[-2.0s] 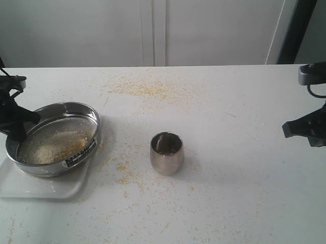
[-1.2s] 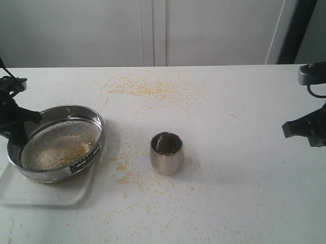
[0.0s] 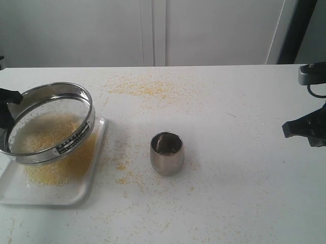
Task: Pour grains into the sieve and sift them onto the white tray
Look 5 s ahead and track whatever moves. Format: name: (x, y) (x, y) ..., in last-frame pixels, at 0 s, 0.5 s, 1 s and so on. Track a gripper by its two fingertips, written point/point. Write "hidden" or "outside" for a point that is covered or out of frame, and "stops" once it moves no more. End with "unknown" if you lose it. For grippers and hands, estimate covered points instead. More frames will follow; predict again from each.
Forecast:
round metal sieve: (47, 124) (47, 138) (46, 124) (43, 131) (37, 130) (48, 147) (47, 132) (49, 135) (41, 132) (46, 127) (48, 128)
robot's left gripper: (9, 122)/(13, 121) (9, 125)/(13, 125) (6, 122)/(10, 121) (11, 128)/(15, 128) outside/(2, 130) (11, 134)/(15, 134) (13, 130)/(17, 129) (10, 133)/(15, 132) (12, 131)/(16, 131) (10, 129)/(15, 128) (19, 122)/(23, 122)

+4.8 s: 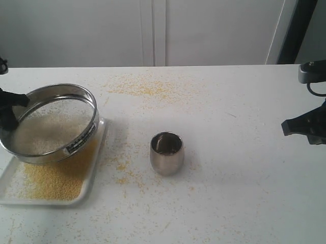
round metal sieve: (49, 124) (47, 136) (34, 146) (21, 138) (37, 131) (45, 131) (38, 123) (10, 161) (40, 140) (45, 133) (32, 135)
robot's left gripper: (15, 124)/(19, 123) (16, 124)/(20, 124) (6, 138)/(11, 138) outside (11, 134)/(16, 133) (2, 126)/(6, 125) (8, 126)/(12, 126) outside outside outside outside
robot's right gripper: (313, 139)/(313, 139) (313, 139)/(313, 139) (312, 136)/(312, 136) (311, 135)/(311, 135) (311, 135)/(311, 135) (311, 135)/(311, 135) (310, 133)/(310, 133) (310, 133)/(310, 133) stops

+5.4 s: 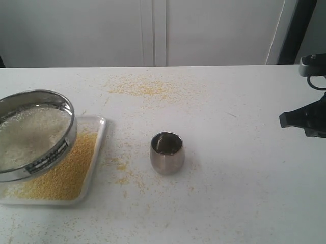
round metal sieve: (21, 136) (32, 138) (40, 141) (40, 130) (31, 138) (21, 146) (43, 132) (30, 137) (50, 130) (56, 127) (48, 131)
robot's left gripper: outside (5, 129)/(9, 129) outside (1, 145)/(6, 144) (0, 135)/(5, 134) (11, 135)/(15, 134) (13, 128)/(17, 127) (9, 129)/(13, 129) (0, 129)/(4, 129) outside (31, 121)/(34, 120)

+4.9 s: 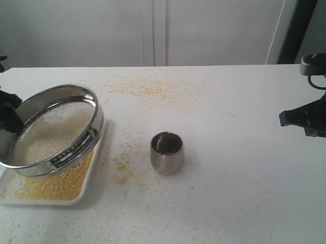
round metal sieve: (48, 131) (47, 131) (36, 142) (34, 146) (46, 137) (43, 150) (42, 153) (41, 155) (42, 139) (68, 163) (95, 185)
robot's left gripper: (13, 127)/(17, 126) (10, 129)/(14, 128) (25, 136)/(29, 135) (3, 141)/(7, 140) (14, 137)/(18, 138) (9, 137)/(13, 136) (4, 138)/(8, 138) (18, 142)/(22, 142) (3, 135)/(7, 135) (35, 144)/(39, 144) (69, 158)/(73, 159)

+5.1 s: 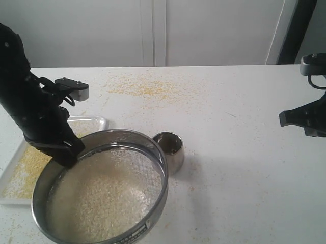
round metal sieve: (100, 189) (120, 205) (137, 208) (145, 202) (150, 202) stops
small steel cup: (167, 154) (167, 154) (168, 152) (171, 146) (173, 143) stops
robot's left gripper: (72, 159)/(76, 161) (94, 181)/(98, 183) (105, 186)/(109, 188) (111, 183)/(115, 184) (105, 182)/(124, 186) (103, 185)/(126, 189) (97, 165)/(128, 171) (73, 170)/(77, 173) (50, 139)/(52, 140) (12, 146)/(14, 147) (16, 128)/(18, 129)

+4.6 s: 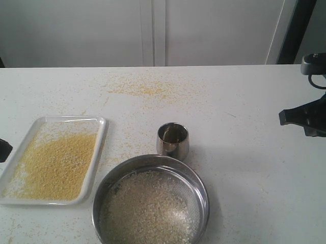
robot's left gripper: (5, 147)/(8, 148) (17, 121)/(20, 122) outside outside outside outside stops
robot's right gripper: (309, 131)/(309, 131) (309, 131)/(309, 131) (309, 131)/(309, 131) (309, 131)/(309, 131) (309, 131)/(309, 131) (309, 131)/(309, 131) (309, 131)/(309, 131) (309, 131)/(309, 131) (322, 87)/(322, 87) outside outside

